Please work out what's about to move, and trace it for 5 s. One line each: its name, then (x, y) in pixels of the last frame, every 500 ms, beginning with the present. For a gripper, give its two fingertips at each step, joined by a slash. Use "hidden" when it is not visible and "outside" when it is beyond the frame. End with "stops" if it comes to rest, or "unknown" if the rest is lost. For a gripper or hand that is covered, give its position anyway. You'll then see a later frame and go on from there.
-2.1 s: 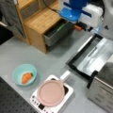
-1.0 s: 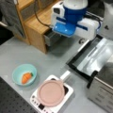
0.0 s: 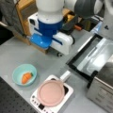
gripper: (44, 46)/(58, 55) (33, 53)/(45, 62) (28, 56)/(40, 65) (27, 58)/(39, 66) (23, 61)/(34, 69) (21, 62)/(32, 70) (20, 65)/(32, 73) (21, 67)/(32, 75) (20, 69)/(31, 77) (20, 69)/(31, 77) (19, 71)/(31, 78)

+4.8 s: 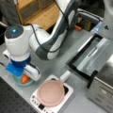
orange toy carrot: (27, 78) (27, 78) (27, 78) (27, 78) (26, 78) (26, 77) (24, 76) (23, 75) (25, 76) (29, 80) (32, 82)
gripper: (20, 70)/(31, 77) (19, 71)/(30, 79) (19, 71)/(30, 79) (19, 72)/(31, 79) (22, 76)/(27, 79) (22, 76)/(27, 79) (21, 74)/(26, 78) (20, 73)/(25, 76) (23, 74)/(27, 78) (27, 77)/(31, 81) (30, 79)/(35, 84)

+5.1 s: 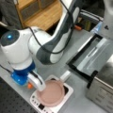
orange toy carrot: (32, 82) (36, 85) (43, 87) (50, 89) (53, 90) (53, 90) (52, 88) stops
pink pan with white handle: (52, 92) (52, 92) (52, 92) (52, 92) (52, 91) (52, 91) (51, 90) stops
gripper: (30, 80)/(35, 84) (33, 82)/(38, 86) (41, 84)/(46, 88) (49, 87)/(55, 91) (50, 87)/(55, 91) (49, 86)/(54, 91) (46, 83)/(57, 93) (45, 80)/(57, 90) (42, 73)/(53, 83) (34, 67)/(45, 76) (26, 61)/(38, 69)

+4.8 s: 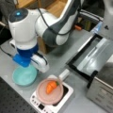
teal bowl: (25, 75) (25, 75) (25, 75) (25, 75) (25, 75) (25, 75) (25, 75) (25, 75) (26, 76) (27, 76) (28, 76)
gripper: (28, 62)/(40, 70) (23, 62)/(35, 69) (17, 63)/(29, 70) (16, 65)/(28, 71) (16, 66)/(27, 72) (15, 68)/(27, 73) (15, 69)/(26, 75) (14, 70)/(25, 76) (16, 72)/(24, 76) (21, 75)/(22, 75) (21, 75)/(22, 75)

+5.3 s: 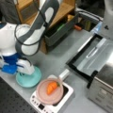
teal bowl: (29, 76) (29, 75) (29, 75) (29, 74) (30, 72) (30, 71) (35, 68) (50, 65) (65, 63) (74, 61) (78, 56)
gripper: (22, 74)/(22, 75) (23, 74)/(23, 74) (23, 73)/(23, 73) (23, 73)/(24, 73) (24, 71)/(24, 71) (25, 70)/(25, 70) (28, 68)/(28, 68) (42, 65)/(42, 65) (57, 63)/(58, 63) (64, 61)/(64, 61) (68, 55)/(69, 55)

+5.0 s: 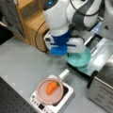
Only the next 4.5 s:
teal bowl: (78, 56) (82, 53) (86, 51) (91, 52) (94, 52) (95, 53) (97, 54) (100, 55) (101, 55) (100, 54)
gripper: (68, 55)/(69, 55) (72, 52)/(72, 52) (76, 48)/(77, 49) (81, 49)/(81, 49) (83, 50)/(84, 50) (84, 50)/(85, 50) (89, 52)/(90, 52) (90, 51)/(91, 52) (90, 51)/(91, 51) (88, 50)/(94, 52)

